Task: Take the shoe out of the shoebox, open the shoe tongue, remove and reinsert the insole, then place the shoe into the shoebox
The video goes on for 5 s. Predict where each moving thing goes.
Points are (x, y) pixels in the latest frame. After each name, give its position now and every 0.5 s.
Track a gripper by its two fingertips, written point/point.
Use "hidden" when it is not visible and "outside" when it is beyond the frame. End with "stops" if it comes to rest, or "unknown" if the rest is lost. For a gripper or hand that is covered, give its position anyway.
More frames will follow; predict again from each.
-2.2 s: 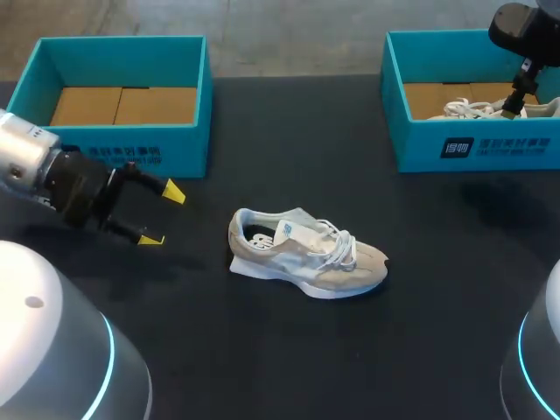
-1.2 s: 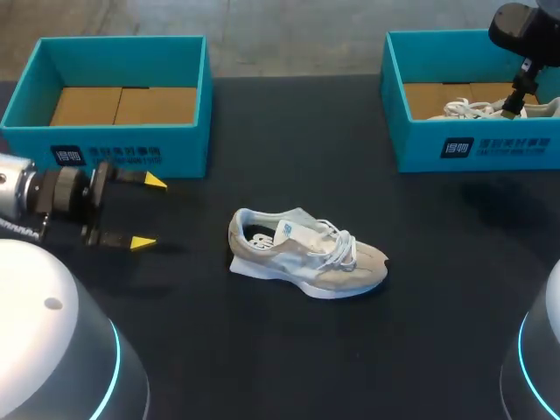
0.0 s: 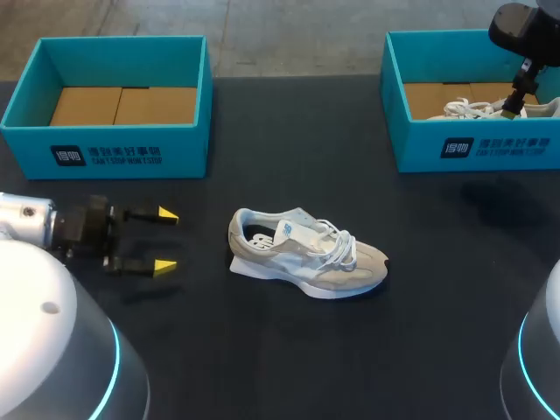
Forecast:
robot's left gripper: (177, 223)/(175, 262) (187, 224)/(185, 262) (188, 223)/(186, 261) (188, 223)/(186, 261) (188, 223)/(187, 261) (203, 219)/(197, 257) (226, 217)/(218, 253) (243, 225)/(231, 258) (253, 228)/(239, 261) (262, 229)/(247, 263) (264, 235)/(250, 263)

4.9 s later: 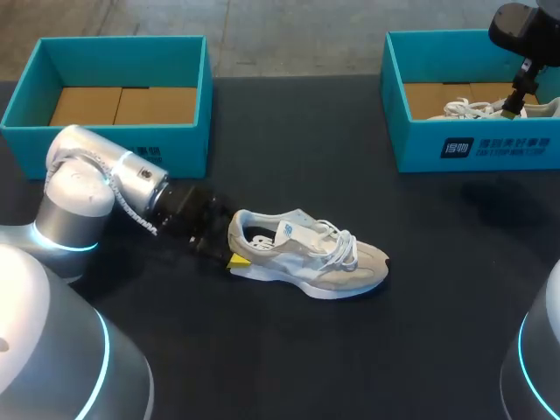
beige and white sneaker: (306, 256) (301, 256) (295, 256) (286, 255) stops
black insole with white logo: (305, 258) (301, 258) (296, 257) (288, 256) stops
robot's left gripper: (264, 234)/(250, 263) (259, 236)/(247, 264) (248, 242)/(241, 272) (237, 246)/(234, 277) stops
robot's right gripper: (508, 117)/(525, 84) (508, 117)/(525, 84) (508, 117)/(525, 84) (508, 117)/(525, 84) (508, 117)/(525, 84) (508, 117)/(525, 84) (508, 117)/(525, 84) (508, 117)/(525, 84) (497, 117)/(519, 87) (456, 131)/(489, 107) (407, 156)/(451, 143)

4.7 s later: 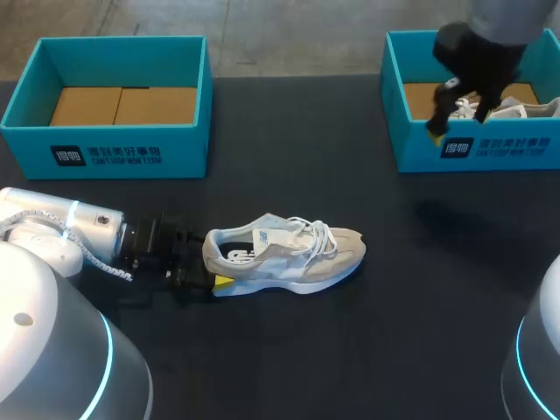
robot's right gripper: (438, 142)/(476, 123) (384, 168)/(430, 158) (328, 184)/(377, 179) (288, 202)/(337, 195) (254, 210)/(302, 201) (246, 211)/(295, 203) (246, 211)/(295, 202) (253, 229)/(302, 221) (245, 236)/(294, 228) (241, 243)/(288, 234) (245, 250)/(290, 240)

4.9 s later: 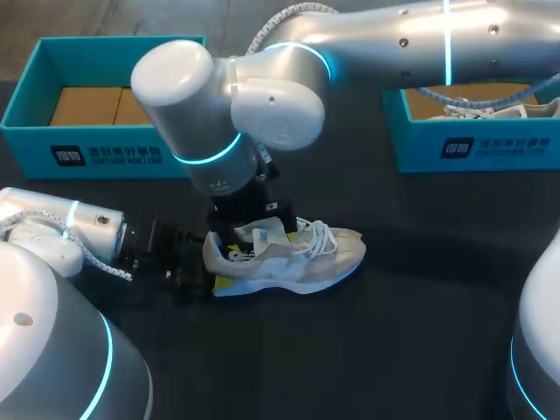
robot's right gripper: (243, 249)/(288, 239) (256, 251)/(299, 242) (277, 243)/(294, 239) (289, 232)/(290, 232) (321, 225)/(322, 225) (351, 224)/(353, 224) (357, 235)/(360, 235) (354, 240)/(373, 239) (331, 233)/(372, 230) (319, 219)/(363, 208) (308, 196)/(322, 188)

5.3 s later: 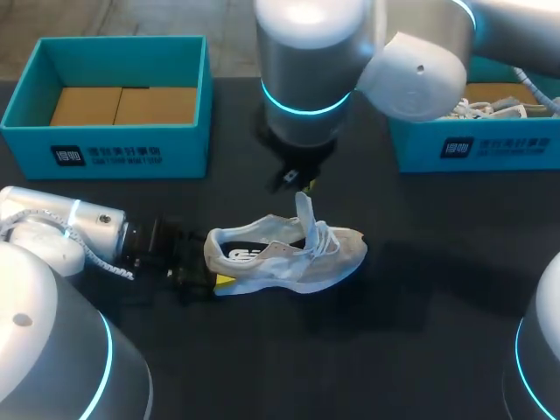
robot's right gripper: (303, 188)/(303, 188) (267, 206)/(267, 206) (260, 212)/(260, 212) (264, 215)/(264, 215) (261, 233)/(261, 233) (261, 250)/(261, 250) (261, 253)/(262, 240) (265, 259)/(266, 242) (267, 264)/(268, 253) (270, 262)/(270, 262) (276, 252)/(276, 252)

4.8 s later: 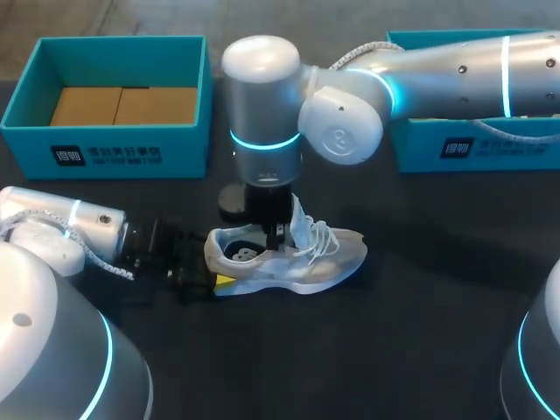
black insole with white logo: (290, 255) (290, 249) (283, 244) (268, 239) (261, 238) (259, 238) (259, 238) (259, 238) (259, 238) (255, 234) (245, 215)
robot's right gripper: (276, 258)/(276, 258) (278, 241)/(278, 241) (272, 228)/(272, 228) (251, 221)/(251, 221) (241, 226)/(239, 217) (256, 222)/(254, 212) (248, 222)/(247, 213) (241, 228)/(241, 220) (238, 237)/(237, 230) (233, 228)/(233, 227) (219, 193)/(219, 192)

